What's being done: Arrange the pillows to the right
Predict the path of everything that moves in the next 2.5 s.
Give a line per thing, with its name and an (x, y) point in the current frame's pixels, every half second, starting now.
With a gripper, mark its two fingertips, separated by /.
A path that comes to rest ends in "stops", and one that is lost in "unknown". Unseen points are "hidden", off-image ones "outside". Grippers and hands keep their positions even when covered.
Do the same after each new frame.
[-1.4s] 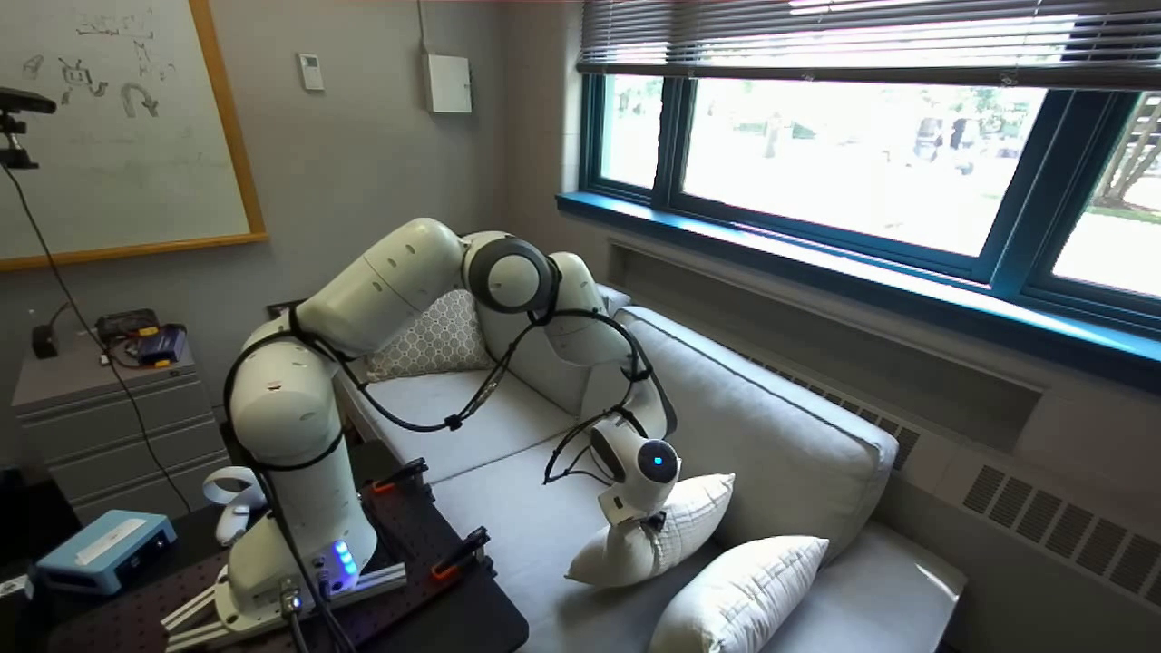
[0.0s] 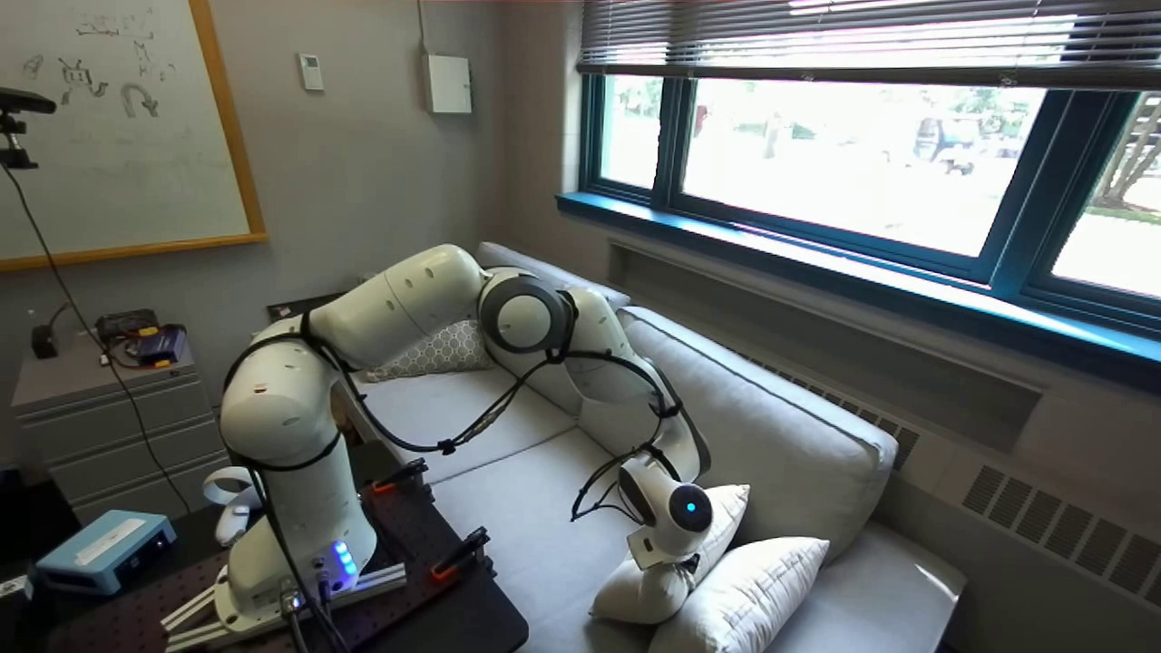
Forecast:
gripper: (662, 561)/(662, 561) (662, 564)/(662, 564) (660, 563)/(674, 571) (664, 563)/(702, 587) (668, 555)/(710, 582) (652, 516)/(693, 537)

